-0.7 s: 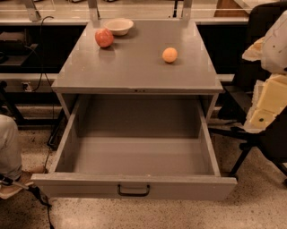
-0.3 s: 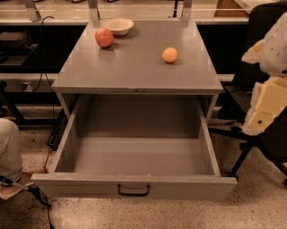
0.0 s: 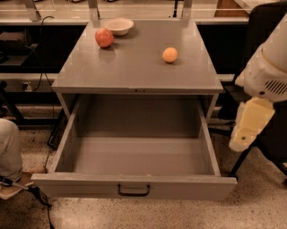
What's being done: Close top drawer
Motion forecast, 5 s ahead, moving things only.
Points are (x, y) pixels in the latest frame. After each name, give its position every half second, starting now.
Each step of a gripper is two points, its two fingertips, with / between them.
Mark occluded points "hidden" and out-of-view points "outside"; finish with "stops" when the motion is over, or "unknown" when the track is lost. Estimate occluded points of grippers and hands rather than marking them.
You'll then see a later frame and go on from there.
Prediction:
grey top drawer: (136, 147) (136, 147) (136, 147) (136, 147) (136, 147) (136, 145) (136, 144) (137, 137) (137, 132) (137, 131) (137, 127)
robot gripper with yellow fingers: (236, 148)/(237, 83) (230, 162)/(235, 101) (224, 184)/(234, 128) (219, 200)/(228, 161) (216, 199)/(214, 193) (209, 198)/(207, 192) (202, 196)/(200, 191) (202, 192)/(200, 187) (199, 187)/(197, 182) (196, 182)/(194, 177) (188, 168)/(186, 164)

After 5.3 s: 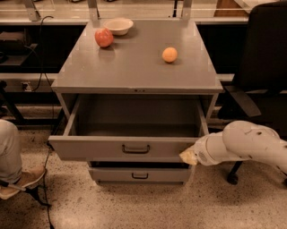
grey top drawer: (137, 125) (138, 118) (138, 115) (138, 114) (138, 113) (138, 112) stops
robot gripper with yellow fingers: (183, 159)/(181, 155) (179, 148)/(177, 144) (174, 139)/(172, 135) (171, 135)/(169, 131) (171, 136)/(169, 131) (170, 136)/(169, 131) (173, 139)/(172, 135) (176, 142)/(174, 137) (176, 138)/(174, 134) (175, 135)/(174, 130) (175, 133)/(174, 128)

